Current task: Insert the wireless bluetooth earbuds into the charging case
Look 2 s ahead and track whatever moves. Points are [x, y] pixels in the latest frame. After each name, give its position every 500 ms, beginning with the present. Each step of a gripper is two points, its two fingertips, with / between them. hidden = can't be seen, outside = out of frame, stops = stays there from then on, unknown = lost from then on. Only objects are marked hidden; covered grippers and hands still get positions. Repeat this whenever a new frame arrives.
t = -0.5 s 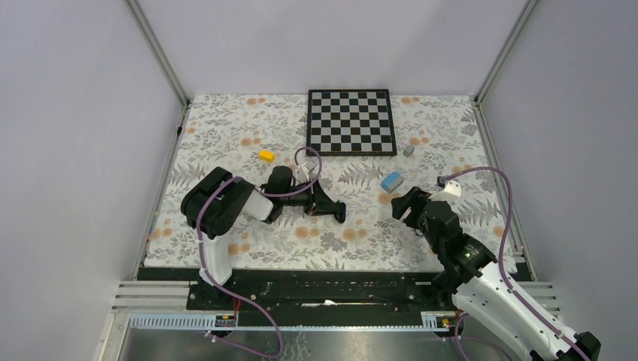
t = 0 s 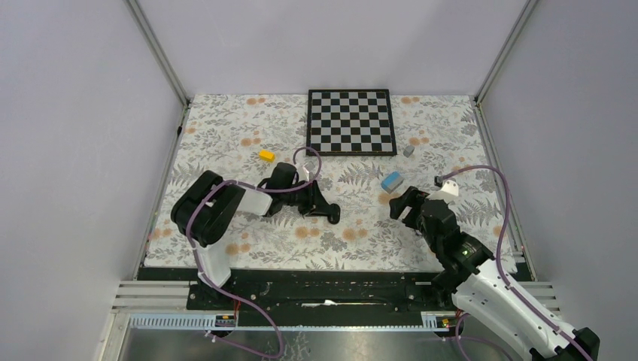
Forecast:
robot's left gripper: [331, 213]/[334, 212] [314, 208]/[329, 205] [286, 177]/[309, 177] [266, 173]/[293, 170] [250, 175]/[278, 168]
robot's right gripper: [391, 201]/[412, 207] [382, 207]/[409, 212] [379, 189]/[407, 192] [385, 190]/[413, 194] [387, 192]/[416, 196]

